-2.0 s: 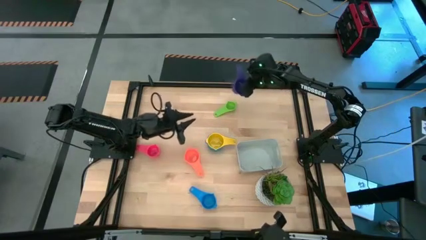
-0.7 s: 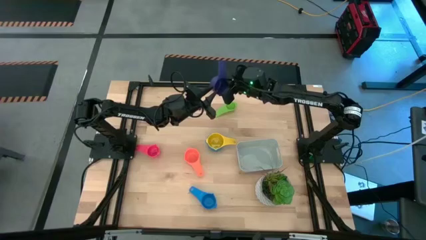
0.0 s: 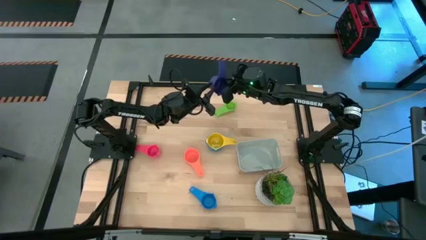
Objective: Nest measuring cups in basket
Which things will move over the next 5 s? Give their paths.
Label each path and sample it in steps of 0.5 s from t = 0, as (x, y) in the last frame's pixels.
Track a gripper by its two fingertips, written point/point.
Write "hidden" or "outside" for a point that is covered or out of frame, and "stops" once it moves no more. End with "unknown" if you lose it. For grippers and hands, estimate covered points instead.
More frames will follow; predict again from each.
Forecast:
robot's left gripper: (212, 83)/(216, 86) (208, 80)/(212, 83) (206, 77)/(210, 80) (206, 77)/(209, 78) (207, 77)/(207, 77) (208, 78)/(208, 78) (207, 76)/(211, 80) (205, 75)/(210, 79) (206, 76)/(207, 77) (207, 77)/(208, 77) (208, 77)/(212, 81)

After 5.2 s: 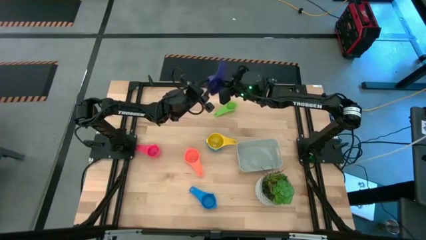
purple measuring cup: (216, 80) (216, 95) (218, 113) (217, 123) (216, 132) (216, 133) (217, 136) stops
robot's left gripper: (208, 78)/(212, 83) (209, 94)/(213, 99) (213, 112)/(216, 117) (214, 129)/(217, 135) (208, 133)/(211, 139) (208, 133)/(211, 138) (208, 135)/(211, 140) stops
robot's right gripper: (220, 83)/(221, 82) (222, 96)/(222, 96) (224, 112)/(224, 112) (223, 129)/(223, 129) (222, 132)/(222, 131) (222, 132)/(223, 132) (224, 134)/(224, 134) stops

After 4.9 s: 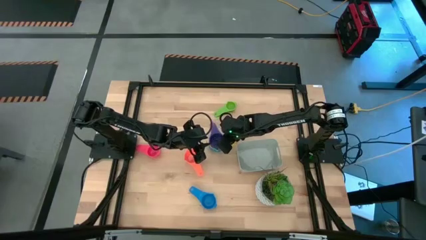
robot's left gripper: (208, 138)/(210, 143) (207, 137)/(209, 142) (198, 128)/(201, 133) (196, 124)/(199, 128) (202, 121)/(205, 126) (207, 119)/(210, 123) (201, 125)/(204, 130) (204, 128)/(207, 132) (216, 122)/(219, 126) (208, 116)/(211, 120) (197, 121)/(200, 126)
robot's right gripper: (223, 137)/(224, 136) (223, 136)/(224, 135) (235, 130)/(236, 128) (240, 133)/(241, 131) (239, 133)/(239, 131) (239, 133)/(239, 131) (239, 133)/(239, 131) (238, 133)/(239, 131) (237, 132)/(238, 131) (225, 115)/(225, 113) (211, 113)/(211, 111)

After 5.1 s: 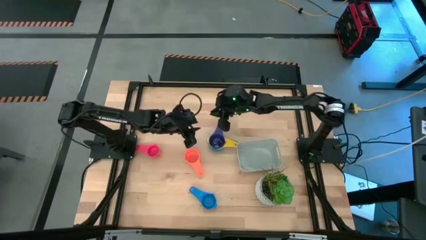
robot's left gripper: (198, 122)/(200, 127) (199, 125)/(201, 131) (199, 125)/(201, 131) (199, 129)/(201, 134) (209, 154)/(210, 160) (218, 160)/(218, 166) (220, 156)/(221, 161) (221, 149)/(222, 153) (221, 148)/(222, 152) (218, 147)/(219, 153) (197, 136)/(198, 141)
robot's right gripper: (211, 114)/(211, 112) (212, 122)/(212, 120) (219, 127)/(219, 125) (224, 130)/(224, 128) (225, 130)/(225, 129) (225, 132)/(226, 130) (226, 135)/(226, 133) (226, 143)/(226, 141) (227, 139)/(227, 137) (235, 126)/(235, 124) (252, 126)/(252, 125)

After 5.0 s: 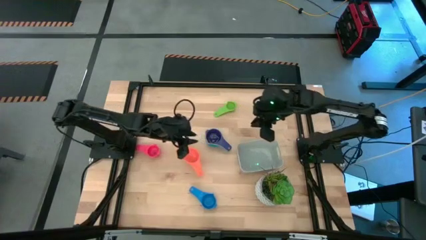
orange measuring cup: (194, 161) (194, 161) (194, 161) (194, 161) (194, 161) (198, 158) (207, 150) (217, 143) (222, 138) stops
robot's left gripper: (197, 136)/(198, 141) (182, 134)/(184, 139) (185, 135)/(186, 141) (195, 144)/(195, 149) (193, 148)/(194, 153) (194, 150)/(194, 151) (200, 152)/(200, 153) (219, 141)/(219, 141) (217, 124)/(217, 125) (216, 126)/(216, 127) (215, 130)/(215, 131)
robot's right gripper: (252, 126)/(252, 125) (258, 135)/(258, 133) stops

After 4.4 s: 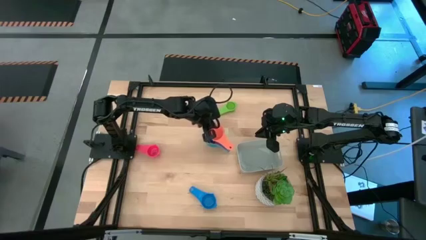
robot's left gripper: (216, 126)/(216, 127) (217, 128)/(217, 129) (214, 130)/(215, 131) (213, 128)/(215, 133) (216, 130)/(217, 134) (215, 155)/(216, 160) (220, 162)/(220, 168) (225, 154)/(226, 160) (228, 155)/(229, 161) (216, 180)/(218, 184) (202, 205)/(207, 207)

